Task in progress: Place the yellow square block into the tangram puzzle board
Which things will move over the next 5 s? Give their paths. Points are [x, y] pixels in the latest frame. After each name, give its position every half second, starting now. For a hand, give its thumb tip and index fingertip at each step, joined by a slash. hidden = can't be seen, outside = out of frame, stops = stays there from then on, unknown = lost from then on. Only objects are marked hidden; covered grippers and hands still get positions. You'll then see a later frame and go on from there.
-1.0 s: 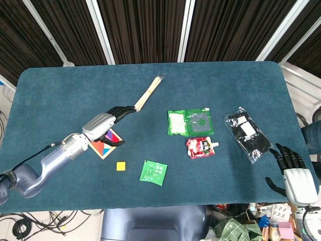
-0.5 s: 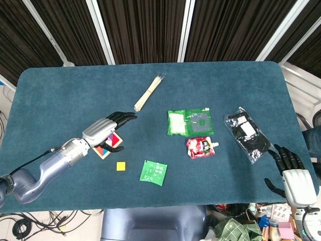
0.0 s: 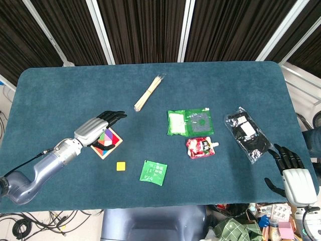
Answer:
yellow square block: [121, 166] [121, 166] [121, 166] [121, 166] [121, 166] [121, 166] [121, 166] [121, 166] [121, 166] [121, 165] [118, 154]
left robot hand: [115, 146]/[127, 115] [98, 151]/[108, 122] [93, 166]/[99, 142] [101, 170]/[105, 153] [114, 171]/[117, 156] [118, 172]/[121, 160] [119, 171]/[122, 160] [120, 171]/[122, 161] [120, 171]/[122, 161] [120, 170]/[122, 161] [116, 159]/[119, 148]

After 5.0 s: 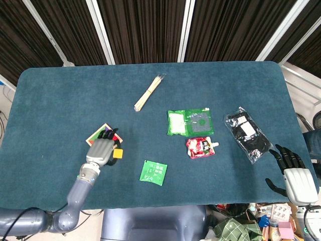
yellow square block: [118, 154] [103, 139] [105, 144] [107, 144] [106, 143] [105, 144] [106, 144] stops
left robot hand: [116, 159]/[119, 148] [102, 144]/[104, 134] [104, 149]/[106, 139] [105, 148]/[108, 139] [104, 148]/[107, 138] [103, 148]/[105, 139] [104, 148]/[106, 139] [105, 148]/[107, 139] [106, 149]/[107, 140] [104, 148]/[107, 136] [90, 146]/[93, 124]

